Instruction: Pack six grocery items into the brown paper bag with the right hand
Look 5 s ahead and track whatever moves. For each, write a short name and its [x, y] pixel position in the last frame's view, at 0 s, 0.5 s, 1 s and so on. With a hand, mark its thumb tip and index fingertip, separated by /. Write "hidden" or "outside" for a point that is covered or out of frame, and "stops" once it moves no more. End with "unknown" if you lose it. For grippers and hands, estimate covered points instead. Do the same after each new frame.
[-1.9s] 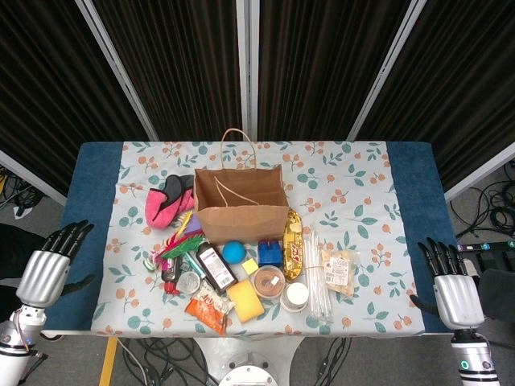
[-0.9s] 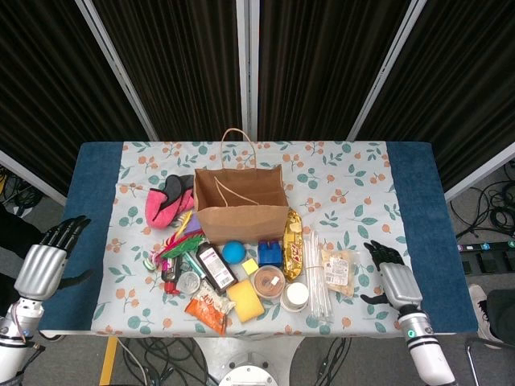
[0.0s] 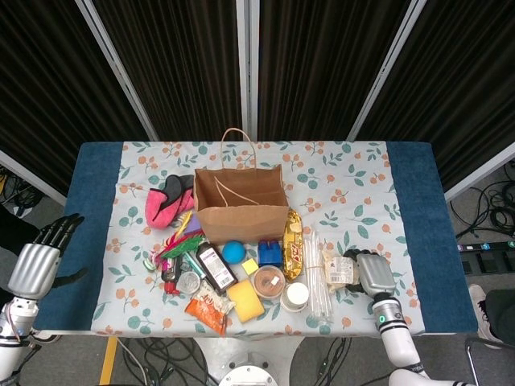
clear snack packet with white label: [340, 270] [326, 201] [273, 174] hidden hidden hidden hidden hidden hidden hidden hidden
white paper cup: [295, 297] [295, 297] [295, 297] [295, 297] [295, 297] [295, 297] [295, 297] [295, 293] [289, 262] [282, 199] [261, 192]
left robot hand: [87, 269]/[85, 217] [86, 267]/[82, 215] [85, 263]/[80, 211] [86, 263]/[80, 210] [89, 265]/[84, 212] [89, 267]/[85, 215] [84, 265]/[77, 214] [81, 265]/[75, 212] [85, 265]/[79, 213] [86, 263]/[80, 210] [84, 260]/[78, 208]
right robot hand: [346, 286]/[344, 254] [334, 225]/[330, 184] [286, 196]/[277, 156] [268, 194]/[256, 142] [291, 231]/[276, 176] [324, 303]/[306, 256] [308, 316]/[288, 273] [299, 304]/[286, 275] [295, 279]/[284, 249] [286, 222]/[279, 186] [266, 213]/[254, 169]

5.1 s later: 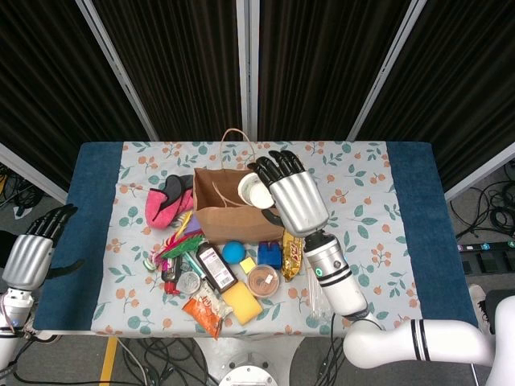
bundle of clear plastic straws: [317, 277] [317, 277] [317, 277] [317, 277] [317, 277] [320, 278] [324, 279] [327, 271] [295, 212] [278, 180] [281, 183]
left robot hand: [84, 260]/[77, 207] [87, 263]/[81, 211] [100, 267]/[97, 216] [92, 261]/[87, 210] [88, 259]/[81, 208] [86, 261]/[80, 211] [86, 261]/[79, 211] [87, 260]/[78, 210] [92, 259]/[85, 207] stops
right robot hand: [262, 211]/[249, 166] [286, 227]/[268, 171] [354, 267]/[319, 232] [329, 282]/[306, 270] [315, 286]/[296, 278] [320, 288]/[305, 284] [324, 289]/[309, 285] [323, 282]/[306, 276] [306, 231]/[286, 211] [267, 181]/[278, 168] [271, 183]/[283, 170]

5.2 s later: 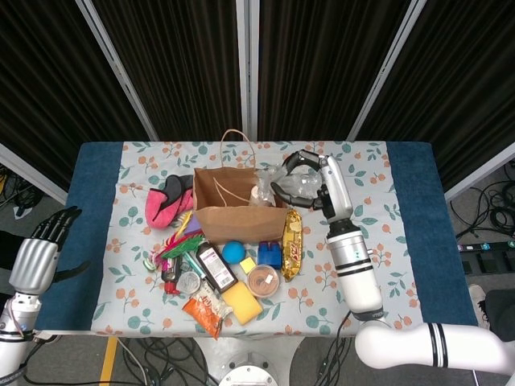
bundle of clear plastic straws: [282, 184] [271, 191] [237, 194] [220, 192] stops
round clear tub with brown contents: [263, 281] [263, 281] [263, 281] [263, 281] [263, 281] [263, 281] [263, 281] [264, 283] [262, 280] [250, 252] [245, 209]
left robot hand: [89, 261]/[81, 210] [89, 260]/[82, 208] [89, 259]/[82, 207] [90, 260]/[84, 208] [92, 261]/[85, 210] [85, 260]/[76, 209] [81, 258]/[70, 208] [78, 259]/[66, 208] [77, 259]/[64, 208] [80, 259]/[68, 208] [83, 258]/[73, 207]
right robot hand: [272, 184]/[285, 170] [264, 196]/[271, 176] [257, 206]/[263, 159] [292, 233]/[288, 175] [336, 279]/[308, 240] [314, 297]/[276, 269] [293, 296]/[252, 271] [283, 296]/[247, 273] [275, 293]/[243, 272] [267, 270]/[233, 242] [264, 232]/[230, 195]

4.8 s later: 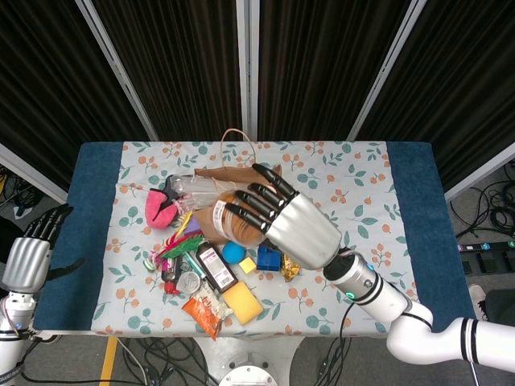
round clear tub with brown contents: [241, 219] [252, 195] [258, 208] hidden hidden hidden hidden hidden hidden hidden hidden
gold foil biscuit pack: [292, 244] [292, 244] [292, 244] [292, 244] [292, 244] [292, 244] [292, 244] [301, 248] [311, 250] [315, 250] [315, 250]
right robot hand: [262, 243]/[225, 206] [267, 216]/[236, 179] [267, 202]/[234, 155] [310, 245]/[276, 201] [329, 263]/[295, 234] [314, 267]/[280, 243] [305, 264]/[277, 247] [313, 265]/[285, 244] [317, 261]/[287, 237] [318, 260]/[289, 242] [319, 259]/[292, 246]

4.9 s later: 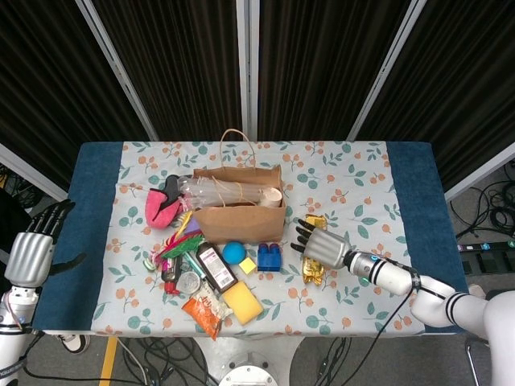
gold foil biscuit pack: [315, 250] [318, 250] [296, 222] [266, 204] [241, 198] [240, 190] [256, 204] [244, 209] hidden hidden hidden
right robot hand: [319, 259]/[291, 245] [319, 257]/[295, 248] [304, 235]/[286, 212] [277, 219]/[265, 187] [251, 212]/[243, 178] [247, 205]/[247, 153] [250, 198]/[252, 125] [256, 251]/[243, 183] [286, 303]/[254, 267] [255, 325]/[223, 313] [224, 325]/[192, 317]

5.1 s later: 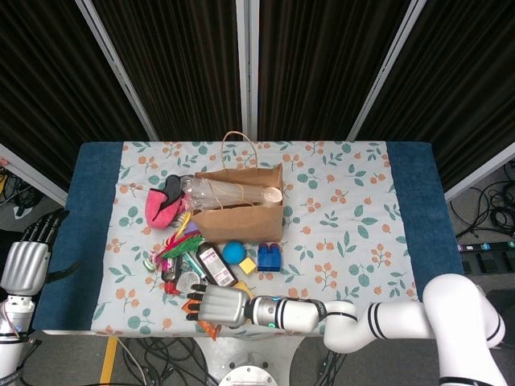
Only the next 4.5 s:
orange and white snack bag: [208, 310] [208, 310] [209, 310] [200, 303] [171, 266] [231, 178] [260, 174] [258, 175] hidden [273, 198]
left robot hand: [80, 262]/[69, 211] [74, 263]/[61, 212] [68, 263]/[55, 211] [69, 263]/[56, 211] [75, 261]/[62, 210] [83, 260]/[73, 208] [85, 259]/[76, 207] [84, 258]/[74, 206] [84, 257]/[74, 206] [88, 257]/[78, 205]
right robot hand: [219, 324]/[187, 317] [217, 323]/[192, 317] [214, 320]/[192, 313] [208, 314]/[189, 304] [183, 285]/[162, 272] [243, 195]/[229, 176] [264, 185]/[257, 166] [256, 184]/[251, 168] [267, 189]/[258, 168] [292, 198]/[275, 168]

